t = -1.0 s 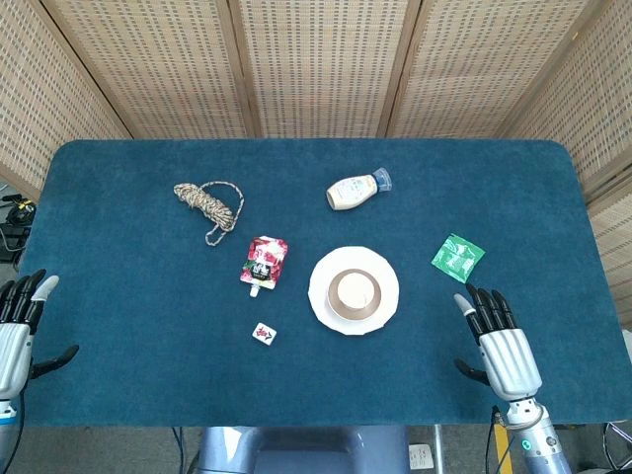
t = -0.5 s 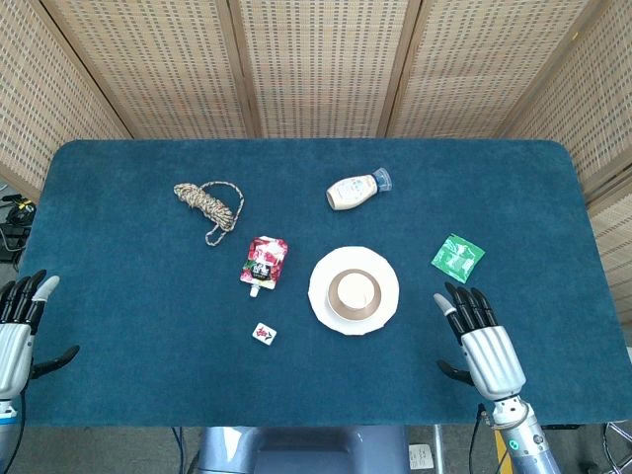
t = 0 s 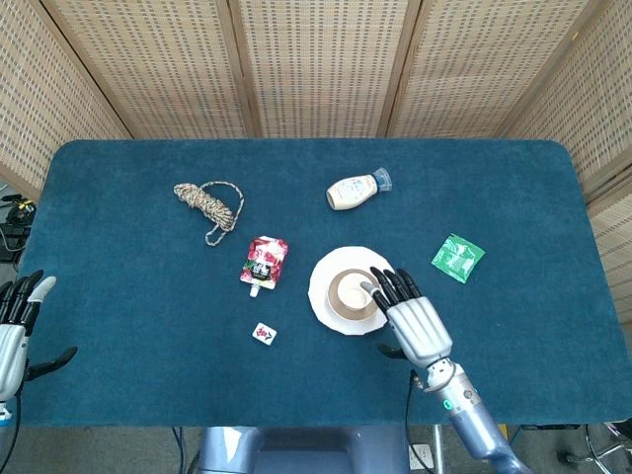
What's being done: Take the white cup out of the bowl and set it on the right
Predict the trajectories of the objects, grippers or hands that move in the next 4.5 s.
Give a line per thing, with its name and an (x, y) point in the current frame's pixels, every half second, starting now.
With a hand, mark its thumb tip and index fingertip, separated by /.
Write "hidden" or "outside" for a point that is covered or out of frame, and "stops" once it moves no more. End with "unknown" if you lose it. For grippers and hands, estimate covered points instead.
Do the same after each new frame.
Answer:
white cup: (355, 290) (355, 290) (355, 290) (355, 290) (355, 292) (356, 288) (385, 273) (435, 271) (456, 285) (459, 285)
right robot hand: (379, 346)/(362, 283) (349, 321)/(332, 270) (357, 303)/(343, 262) (362, 299)/(349, 264) (364, 297)/(352, 265) (366, 293)/(355, 261) (397, 277)/(388, 244) (448, 277)/(443, 243) (467, 294)/(464, 249) (471, 300)/(469, 240)

